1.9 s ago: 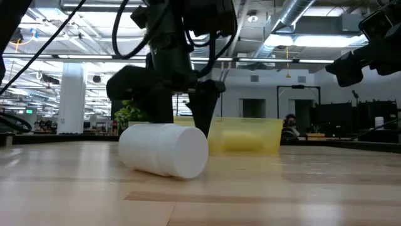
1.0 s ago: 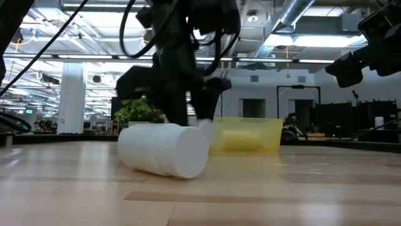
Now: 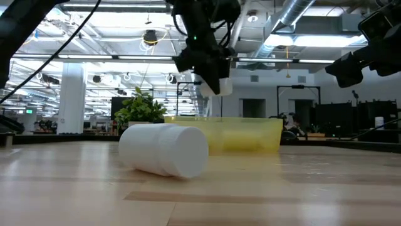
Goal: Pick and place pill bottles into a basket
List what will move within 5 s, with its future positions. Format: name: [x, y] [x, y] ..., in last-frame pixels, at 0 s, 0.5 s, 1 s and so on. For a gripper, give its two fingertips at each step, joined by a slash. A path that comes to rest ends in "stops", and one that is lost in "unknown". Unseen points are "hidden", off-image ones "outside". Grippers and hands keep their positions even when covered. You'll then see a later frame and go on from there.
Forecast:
white pill bottle: [216, 87] [230, 102] [239, 115] [240, 128] [241, 134] stops
robot's left gripper: [220, 93]/[227, 89] [257, 105]/[256, 100] [248, 115]/[248, 111] [251, 115]/[252, 108] [223, 86]/[233, 82] [162, 69]/[189, 77] [127, 57]/[158, 69] [75, 47]/[104, 58] [110, 78]/[138, 83] [114, 65]/[149, 76] [125, 88]/[166, 94]

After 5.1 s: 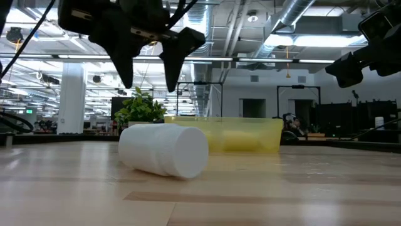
robot's left gripper: [133, 89]/[172, 92] [119, 87]/[169, 84] [115, 94]/[159, 86] [108, 96]/[150, 91] [100, 95]/[157, 88] [121, 94]/[183, 76] [121, 98]/[181, 85] [122, 105]/[182, 104] [118, 107]/[179, 107] [122, 108]/[180, 108] [127, 108]/[185, 107]

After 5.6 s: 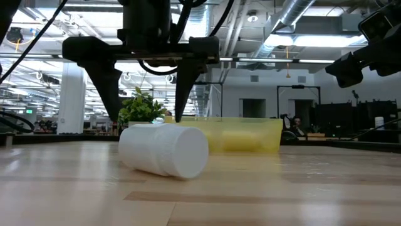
white pill bottle: hidden hidden hidden hidden hidden [147, 144] [146, 144] [146, 144] [146, 144] [144, 143] [159, 125]
robot's left gripper: [119, 123]/[178, 123] [127, 124]/[187, 122] [129, 129]/[188, 126] [131, 129]/[190, 126] [124, 142]/[182, 141] [127, 142]/[184, 141] [129, 142]/[184, 141] [126, 142]/[182, 141] [130, 142]/[178, 141] [128, 141]/[176, 142] [132, 127]/[180, 127]

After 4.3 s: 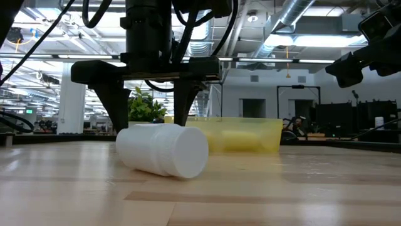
white pill bottle: [146, 144] [142, 142] [181, 101] [194, 97] [196, 107] [199, 117] [204, 119] [205, 119] [204, 119] [200, 127] [195, 137]
robot's left gripper: [130, 142]/[178, 141] [126, 141]/[175, 141] [158, 105]/[203, 101] [194, 86]/[225, 80] [185, 113]/[215, 111] [186, 120]/[216, 118] [189, 120]/[219, 117] [192, 120]/[222, 116] [191, 119]/[222, 116] [186, 119]/[221, 116] [168, 82]/[211, 83]

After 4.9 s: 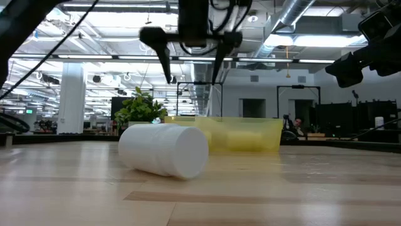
robot's left gripper: [172, 86]/[213, 86] [133, 57]/[178, 49] [125, 49]/[176, 9] [116, 60]/[159, 42] [106, 87]/[159, 64] [123, 97]/[185, 71] [134, 98]/[196, 74] [136, 121]/[197, 113] [141, 125]/[205, 118] [127, 155]/[189, 166] [132, 159]/[187, 171]

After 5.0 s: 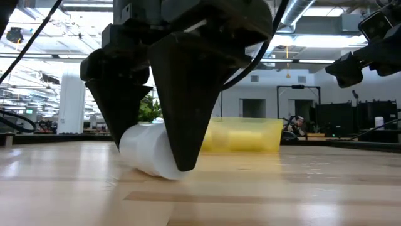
white pill bottle: [158, 151] [172, 150] [173, 141] [206, 104] [218, 102] [225, 108] [227, 119] [229, 128] stops
robot's left gripper: [132, 159]/[187, 171] [141, 158]/[182, 168] [145, 149]/[185, 158] [183, 112]/[224, 110] [207, 104]/[238, 100] [211, 108]/[243, 100] [191, 82]/[224, 78] outside outside outside outside

